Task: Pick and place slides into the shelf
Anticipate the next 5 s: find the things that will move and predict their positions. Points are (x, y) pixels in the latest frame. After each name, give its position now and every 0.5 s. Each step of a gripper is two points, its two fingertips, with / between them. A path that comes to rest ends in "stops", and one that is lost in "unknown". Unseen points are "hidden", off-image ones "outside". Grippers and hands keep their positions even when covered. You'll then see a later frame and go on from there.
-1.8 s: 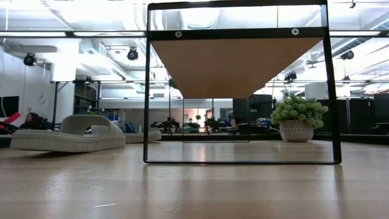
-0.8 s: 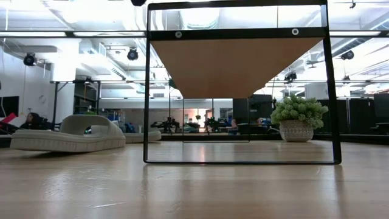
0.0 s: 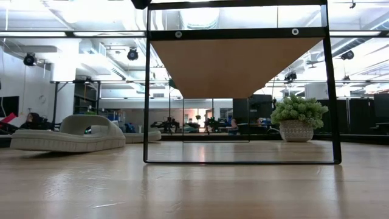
green slide sandal: hidden hidden hidden (199, 3) (201, 4) (203, 4) (203, 4) (205, 3) (212, 3) (222, 4) (233, 6)
left gripper: outside outside outside (182, 1)/(179, 0) (185, 2)/(182, 0) (186, 3)/(183, 0) (187, 2)/(184, 0) (188, 2)/(185, 0) (190, 2)/(186, 0) (191, 1)/(188, 0) (193, 1)/(188, 0)

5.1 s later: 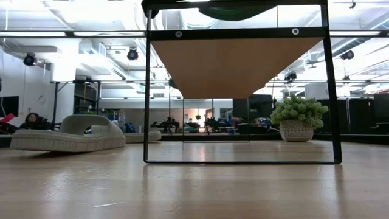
green slide sandal: (236, 7) (246, 8) (263, 13) (265, 14) (261, 13) (231, 8) (213, 16) (208, 31) (204, 46) (199, 61) (197, 67)
right gripper: outside outside (236, 11)/(241, 6) (238, 13)/(243, 7) (236, 18)/(241, 12) (222, 3)/(227, 1) (213, 6)/(219, 3) (208, 20)/(214, 18) (203, 34)/(209, 34) (198, 47)/(204, 49) (197, 54)/(202, 56)

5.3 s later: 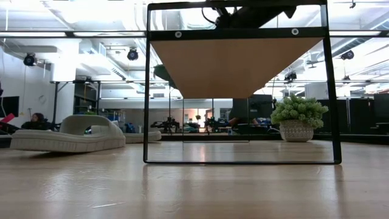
right gripper: (196, 58)/(201, 60) (199, 59)/(204, 61) (201, 60)/(207, 62) (201, 60)/(206, 62) (199, 60)/(205, 62) (199, 61)/(205, 63) (199, 61)/(206, 63) (198, 60)/(212, 62) (197, 56)/(221, 59) (203, 50)/(230, 53) (210, 44)/(239, 46)

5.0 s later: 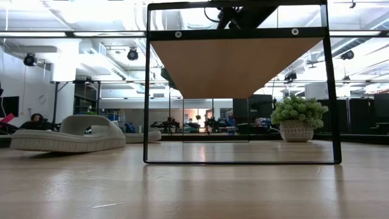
left gripper: outside outside outside outside outside outside outside outside (99, 27)/(95, 9) (94, 53)/(99, 53) (82, 63)/(98, 59)

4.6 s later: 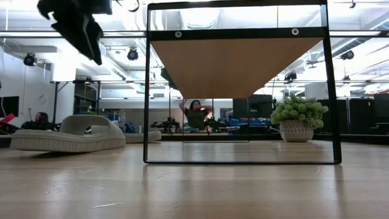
beige slide sandal: (72, 136) (72, 136) (72, 136) (72, 136) (72, 136) (64, 127) (53, 103) (46, 72) (54, 47) (69, 26) (79, 9)
left gripper: (92, 60)/(100, 64) (80, 63)/(98, 58) (78, 107)/(93, 95) (82, 126)/(93, 109) (85, 125)/(90, 115) (83, 118)/(87, 113) (74, 95)/(77, 92) (60, 64)/(63, 61) (63, 38)/(67, 35) (70, 9)/(74, 7) (76, 1)/(80, 0)

